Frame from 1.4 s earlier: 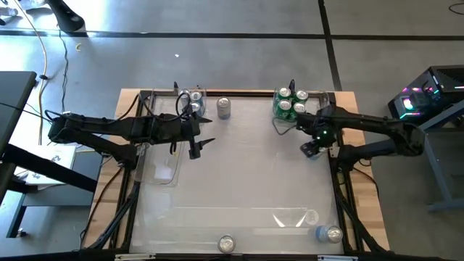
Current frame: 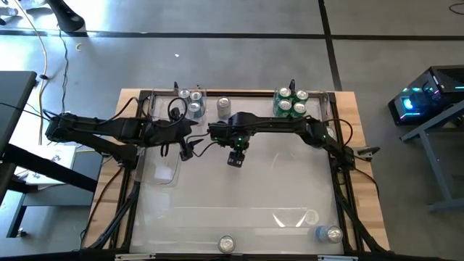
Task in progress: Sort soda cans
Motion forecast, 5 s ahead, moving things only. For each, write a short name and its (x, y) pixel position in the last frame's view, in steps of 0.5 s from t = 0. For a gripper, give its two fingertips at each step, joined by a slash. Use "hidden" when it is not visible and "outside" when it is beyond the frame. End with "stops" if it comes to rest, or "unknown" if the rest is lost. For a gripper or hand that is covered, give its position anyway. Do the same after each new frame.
robot's left gripper: (198, 123)/(203, 139) (198, 126)/(203, 141) (198, 128)/(202, 144) (197, 128)/(202, 143) (197, 130)/(202, 146) (206, 147)/(206, 164) (227, 150)/(221, 166) (232, 152)/(225, 166) (233, 152)/(226, 167) (235, 147)/(228, 162) (233, 150)/(229, 161)
robot's right gripper: (238, 157)/(242, 147) (237, 156)/(239, 144) (234, 156)/(236, 143) (234, 168)/(235, 157) (248, 164)/(248, 151) (269, 175)/(270, 162) stops

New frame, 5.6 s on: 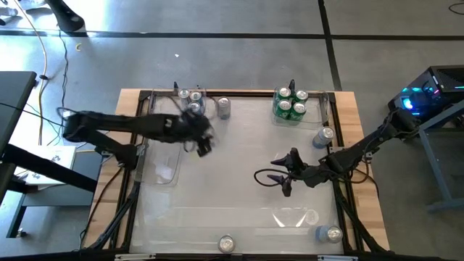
slim silver can: (207, 134) hidden hidden hidden hidden hidden (186, 112) stops
robot's left gripper: (207, 124)/(212, 134) (169, 92)/(180, 98) (177, 96)/(187, 103) (179, 98)/(188, 105) (179, 102)/(188, 109) (182, 104)/(192, 112) (178, 99)/(189, 110) (191, 101)/(199, 118) (225, 97)/(231, 114) (225, 91)/(234, 103) (220, 94)/(229, 104)
robot's right gripper: (267, 175)/(270, 163) (267, 174)/(271, 162) (267, 173)/(271, 161) (267, 173)/(271, 161) (267, 173)/(271, 161) (267, 173)/(271, 161) (267, 171)/(271, 159) (271, 162)/(277, 150) (267, 164)/(273, 153) stops

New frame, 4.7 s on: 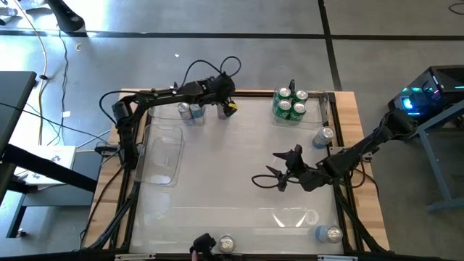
silver soda can: (224, 108) (224, 108) (224, 108) hidden hidden hidden (194, 133) (175, 170) hidden hidden (149, 171)
robot's left gripper: (223, 90)/(232, 102) (220, 96)/(230, 106) (220, 100)/(228, 112) (216, 105)/(223, 117) (217, 106)/(223, 116) (220, 100)/(226, 112) (180, 128)/(190, 140) (158, 165)/(170, 174) (140, 162)/(152, 168) (140, 167)/(151, 174) (141, 168)/(152, 176)

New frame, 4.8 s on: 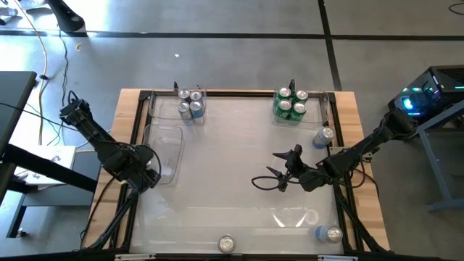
robot's left gripper: (140, 167)/(151, 175) (141, 168)/(152, 176) (139, 170)/(152, 179) (154, 160)/(163, 171) (198, 181)/(197, 200) (224, 192)/(219, 212) (226, 215)/(215, 234) (210, 233)/(199, 252) (231, 235)/(220, 253) (232, 234)/(219, 249) (234, 237)/(222, 252)
robot's right gripper: (266, 166)/(272, 154) (266, 166)/(272, 154) (266, 166)/(272, 154) (267, 165)/(273, 154) (267, 165)/(273, 154) (266, 167)/(272, 156) (266, 168)/(272, 158) (266, 169)/(271, 159) (265, 169)/(271, 160) (265, 174)/(270, 165) (265, 175)/(270, 166)

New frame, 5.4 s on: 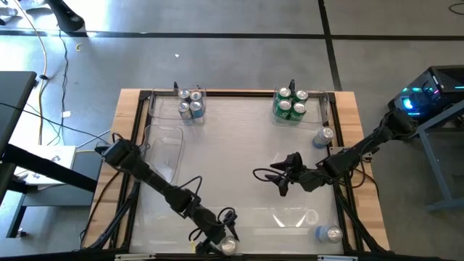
silver soda can: (228, 245) (228, 243) (212, 186) (171, 157) (162, 162) (166, 175) stops
robot's left gripper: (238, 242)/(225, 257) (239, 239)/(229, 254) (218, 175)/(222, 192) (166, 146)/(177, 156) (159, 155)/(169, 164) (166, 167)/(175, 179) (164, 171)/(173, 183) (162, 169)/(172, 181) (161, 169)/(171, 182) (167, 169)/(175, 184) (198, 176)/(204, 196)
robot's right gripper: (265, 175)/(270, 166) (265, 176)/(270, 167) (265, 176)/(270, 166) (265, 175)/(270, 165) (266, 174)/(271, 164) (266, 174)/(271, 164) (266, 174)/(271, 164) (266, 174)/(271, 164) (266, 174)/(271, 164) (269, 188)/(271, 173) (292, 196)/(293, 179)

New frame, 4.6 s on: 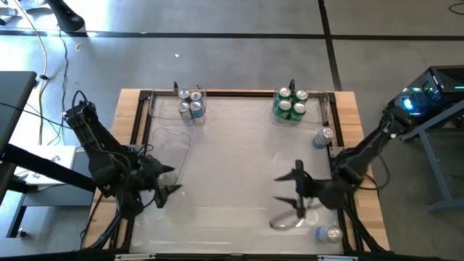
robot's left gripper: (175, 169)/(182, 185) (202, 180)/(209, 200) (209, 183)/(216, 203) (210, 179)/(217, 200) stops
robot's right gripper: (274, 197)/(274, 180) (295, 176)/(300, 161) (302, 144)/(314, 135) (314, 131)/(328, 125) (326, 137)/(339, 131) (324, 137)/(337, 131) (320, 137)/(333, 131) (316, 136)/(330, 129) (317, 135)/(331, 128) (318, 134)/(329, 127) (315, 136)/(326, 129)

